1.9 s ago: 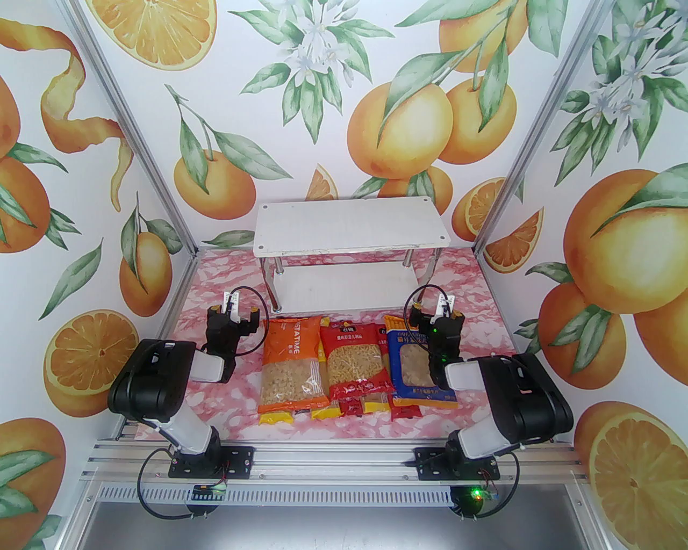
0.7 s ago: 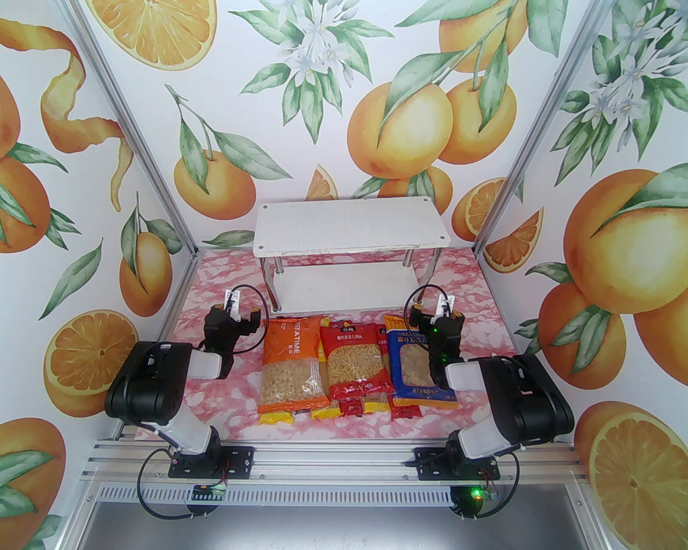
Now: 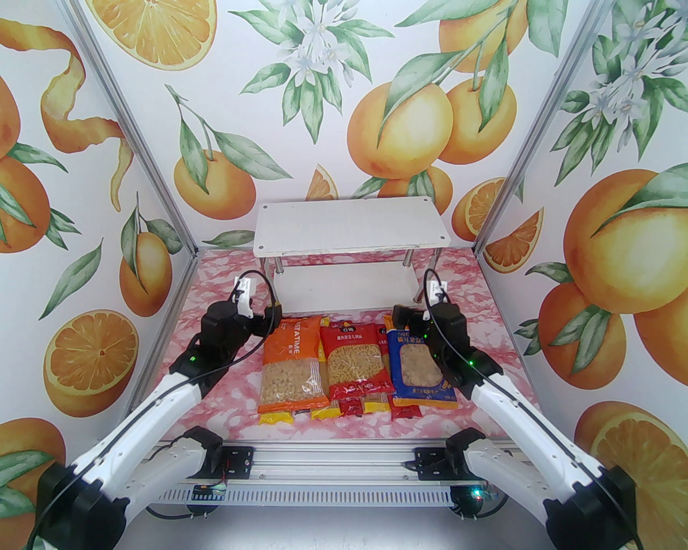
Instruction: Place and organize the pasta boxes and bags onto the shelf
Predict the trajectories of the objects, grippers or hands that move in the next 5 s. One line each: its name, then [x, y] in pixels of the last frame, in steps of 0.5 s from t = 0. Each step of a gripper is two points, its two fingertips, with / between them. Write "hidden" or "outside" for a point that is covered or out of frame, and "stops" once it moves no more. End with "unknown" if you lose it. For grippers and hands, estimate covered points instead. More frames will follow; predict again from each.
blue pasta bag: [419, 361] [419, 361] [419, 361] [419, 361] [419, 361] [420, 357] [419, 355] [425, 358] [445, 343] [474, 292] [471, 215]
left gripper: [233, 305]/[278, 307] [237, 339]/[281, 340] [239, 354]/[282, 355] [242, 354]/[285, 356] [242, 354]/[285, 356] [240, 353]/[283, 354] [239, 353]/[282, 354] [239, 351]/[283, 352] [243, 345]/[286, 346] [251, 334]/[292, 336] [254, 330]/[295, 332]
right gripper: [397, 308]/[444, 308] [366, 347]/[408, 343] [383, 353]/[422, 349] [403, 350]/[442, 348] [399, 351]/[437, 349] [399, 350]/[433, 348] [406, 352]/[428, 350] [418, 356]/[433, 355] [439, 342]/[453, 341] [465, 294]/[480, 293] [457, 217]/[473, 217]

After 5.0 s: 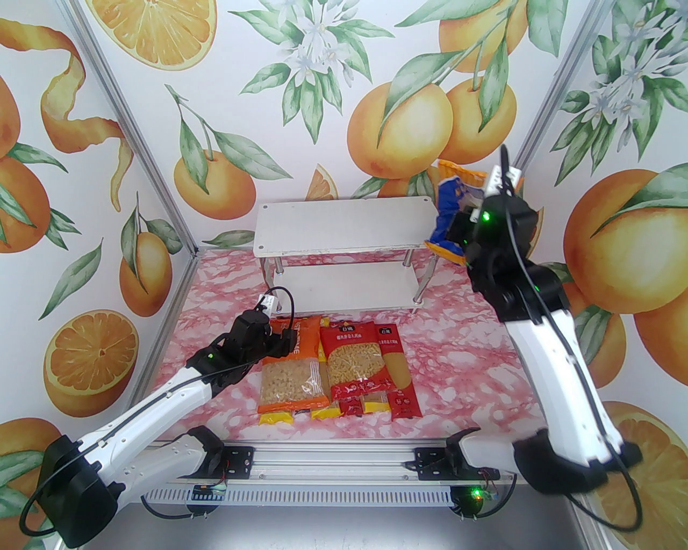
blue pasta bag: [471, 215] [432, 206] [414, 208] stops
left gripper: [254, 330]/[295, 332] [250, 328]/[291, 330] [246, 327]/[289, 329] [244, 327]/[287, 329] [241, 334]/[284, 336] [240, 348]/[282, 350] [243, 361]/[284, 363] [254, 360]/[294, 363] [268, 359]/[305, 361] [275, 358]/[302, 361] [281, 357]/[298, 361]
right gripper: [457, 217]/[473, 217] [422, 203]/[437, 203] [402, 202]/[423, 202] [393, 203]/[431, 203] [391, 227]/[439, 228] [385, 292]/[432, 292] [375, 354]/[419, 351] [366, 352]/[409, 349] stops

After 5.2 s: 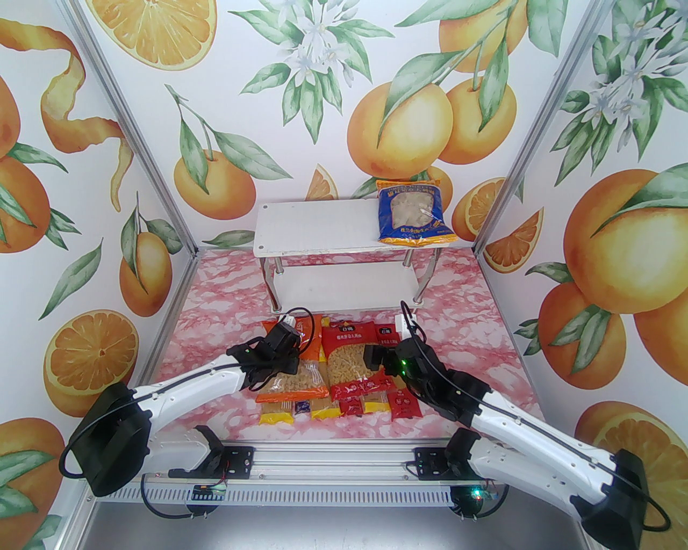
orange pasta bag: [292, 359] [291, 360] [285, 362] [287, 317] [289, 248] [290, 214] [290, 213] [290, 213] [290, 217] [297, 225] [297, 225]
left gripper: [283, 357]/[296, 361] [281, 354]/[294, 358] [276, 343]/[288, 349] [275, 297]/[288, 303] [273, 230]/[286, 234] [273, 197]/[286, 200] [275, 197]/[288, 200] [276, 198]/[289, 201] [277, 204]/[290, 206] [288, 211]/[301, 214] [285, 211]/[300, 213]
right gripper: [367, 349]/[411, 346] [367, 347]/[411, 344] [364, 345]/[408, 342] [361, 343]/[404, 340] [355, 341]/[397, 337] stops

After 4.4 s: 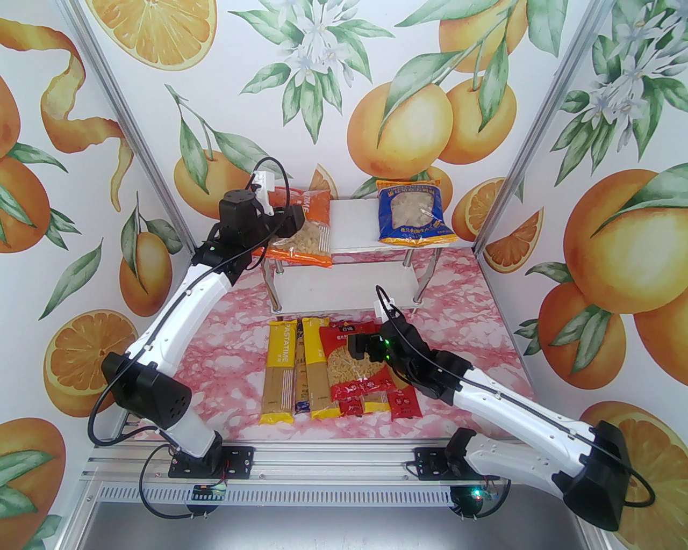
left gripper: [288, 211]/[301, 214] [285, 211]/[300, 213] [282, 211]/[299, 213] [275, 208]/[299, 210] [260, 204]/[296, 206] [239, 197]/[282, 200] [213, 284]/[253, 294] [232, 351]/[275, 354] [239, 361]/[283, 363] stops
right gripper: [350, 338]/[392, 334] [352, 339]/[394, 334] [353, 339]/[396, 335] [355, 340]/[398, 335] [357, 341]/[400, 336] [357, 341]/[400, 337] [359, 348]/[401, 344] [348, 353]/[388, 347] [339, 354]/[377, 348] [336, 356]/[370, 351] [340, 356]/[362, 352]

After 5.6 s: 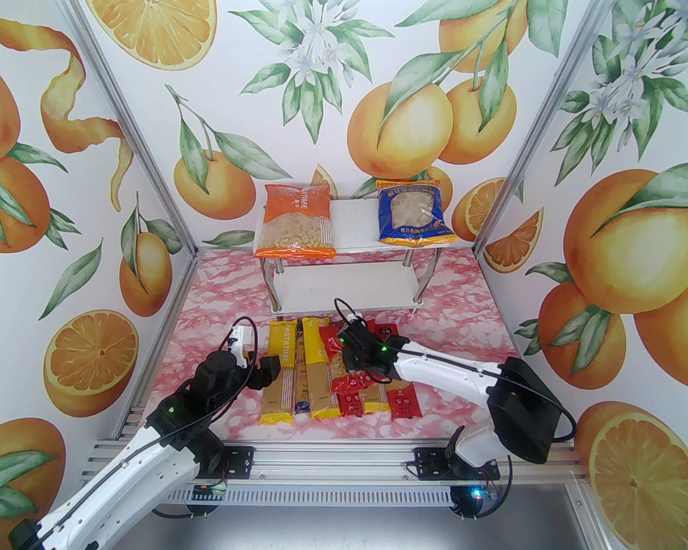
red pasta bag: [353, 357] [364, 363] [374, 350] [366, 297] [348, 216] [350, 212] [353, 209] stops
left gripper: [231, 357]/[277, 359] [234, 354]/[279, 356] [238, 349]/[282, 351] [238, 344]/[282, 346] [239, 341]/[283, 344] [236, 341]/[281, 343] stops
right gripper: [345, 356]/[359, 352] [365, 356]/[378, 353] [384, 342]/[395, 338] [378, 287]/[388, 282] [352, 207]/[364, 203] [348, 204]/[363, 201] [345, 201]/[361, 200] [342, 201]/[363, 201] [340, 207]/[371, 207] [339, 213]/[378, 213] [347, 197]/[382, 199]

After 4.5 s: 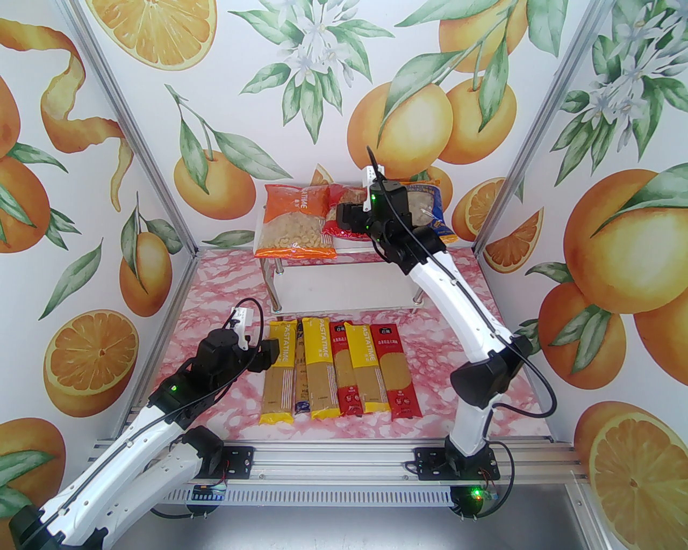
left gripper: [231, 339]/[276, 342] [231, 339]/[276, 342] [231, 339]/[276, 342] [231, 339]/[276, 342] [231, 339]/[276, 342] [235, 349]/[278, 351] [239, 359]/[280, 361] [243, 368]/[282, 371] [255, 374]/[292, 376] [259, 376]/[295, 379] [261, 377]/[297, 379]
right gripper: [339, 213]/[378, 213] [347, 197]/[382, 199] [349, 193]/[383, 194] [343, 204]/[380, 204] [339, 208]/[380, 207] [354, 260]/[397, 258] [370, 315]/[416, 313] [387, 370]/[434, 368] [375, 365]/[423, 362] [371, 362]/[418, 359] [370, 360]/[417, 357]

